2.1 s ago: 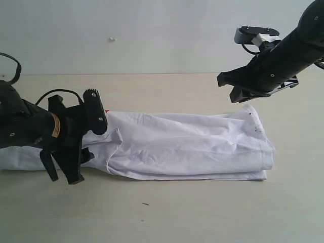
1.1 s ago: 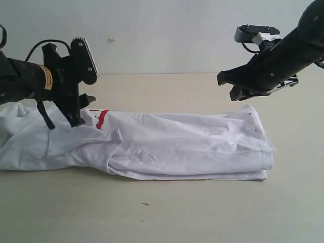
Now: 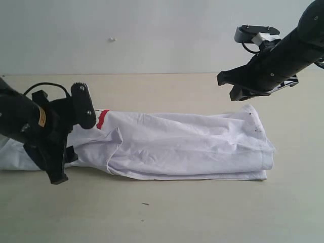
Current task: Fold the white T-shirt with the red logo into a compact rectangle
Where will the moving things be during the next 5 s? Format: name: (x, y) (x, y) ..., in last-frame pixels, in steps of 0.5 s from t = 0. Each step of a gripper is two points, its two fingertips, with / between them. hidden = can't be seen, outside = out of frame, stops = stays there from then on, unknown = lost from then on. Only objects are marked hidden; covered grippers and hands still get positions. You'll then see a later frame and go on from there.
robot's left gripper: (69, 133)/(76, 161) (75, 130)/(79, 157) (85, 95)/(91, 119) (82, 73)/(91, 94) (35, 92)/(42, 99) (68, 151)/(68, 152) (78, 113)/(78, 114) (79, 83)/(79, 84) (99, 86)/(99, 87) (100, 98)/(100, 98) (103, 119)/(94, 137)
robot's right gripper: (231, 97)/(238, 97) (231, 98)/(237, 98) (231, 97)/(238, 97) (231, 96)/(238, 97) (231, 99)/(237, 99) (231, 99)/(237, 99) (231, 97)/(238, 97) (231, 97)/(238, 97) (231, 99)/(237, 100) (234, 100)/(235, 100) (235, 102)/(235, 102)

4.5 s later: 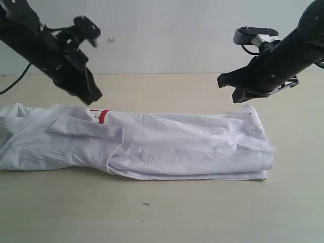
white T-shirt with red logo: (140, 144) (140, 144) (140, 143) (139, 142) (140, 141) (140, 138) (140, 141) (140, 141) (125, 143) (121, 143) (121, 143)
robot's left gripper: (100, 98)/(100, 98) (103, 119)/(94, 137) (98, 127)/(97, 128) (124, 113)/(124, 114) (129, 97)/(119, 121) (100, 87)/(100, 98) (118, 74)/(122, 104) (80, 128)/(80, 128) (16, 152)/(16, 152) (38, 110)/(39, 110) (40, 137)/(40, 137)
robot's right gripper: (234, 100)/(235, 100) (235, 102)/(235, 102) (235, 99)/(235, 99) (235, 99)/(235, 99) (235, 99)/(235, 99) (235, 101)/(235, 101) (235, 103)/(235, 103) (235, 106)/(235, 106) (233, 127)/(233, 127) (223, 127)/(224, 127) (236, 142)/(236, 142)

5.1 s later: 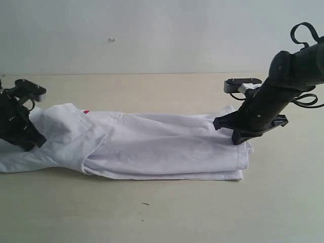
white T-shirt with red logo: (121, 143) (121, 143) (121, 143) (121, 143) (121, 143) (118, 139) (108, 130) (152, 129) (177, 140) (179, 143) (182, 145)
robot's left gripper: (31, 147)/(31, 147) (28, 118)/(29, 118) (1, 115)/(13, 114) outside/(4, 120) outside/(8, 124) (11, 135)/(18, 131) (16, 79)/(19, 77) (156, 55)/(161, 55) (205, 114)/(224, 122) (212, 108)/(235, 121) (214, 86)/(234, 97)
robot's right gripper: (236, 142)/(237, 142) (236, 133)/(236, 133) (222, 130)/(227, 130) (217, 129)/(229, 130) (216, 129)/(228, 129) (216, 129)/(228, 130) (217, 82)/(222, 83) (227, 37)/(227, 37) (235, 19)/(236, 19) stops

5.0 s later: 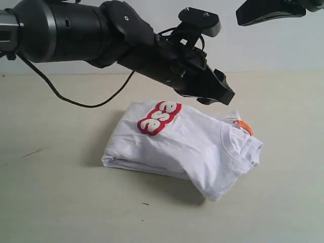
white T-shirt with red logo: (182, 145) (182, 145) (169, 146) (156, 148) (148, 149) (134, 147) (112, 146) (108, 148) (109, 148) (108, 149) (107, 151)
robot's left gripper: (214, 86)/(234, 97) (156, 136)/(157, 136) (121, 154)/(121, 155) (90, 132)/(90, 133) (145, 112)/(145, 112) (139, 143)/(139, 143) (100, 144)/(101, 144) (96, 119)/(96, 119) (35, 139)/(35, 139) (40, 168)/(40, 168) (40, 149)/(40, 149)
robot's right gripper: (234, 20)/(235, 20) (232, 27)/(232, 27) (232, 27)/(232, 27) (232, 27)/(232, 27) (232, 25)/(232, 25) (232, 25)/(232, 25) (232, 25)/(232, 25) (232, 27)/(232, 27) (231, 27)/(232, 27) (231, 28)/(232, 28) (231, 30)/(231, 30)

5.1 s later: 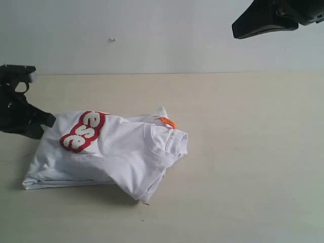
robot's left gripper: (42, 135)/(42, 136) (64, 102)/(65, 102) (64, 119)/(65, 119) (61, 145)/(61, 145) (56, 142)/(57, 142) (39, 73)/(39, 73) outside outside outside outside outside
robot's right gripper: (231, 33)/(231, 33) (180, 88)/(181, 88) (168, 115)/(168, 115) (171, 149)/(171, 149) (171, 126)/(171, 125) (180, 73)/(180, 73) outside outside outside outside outside

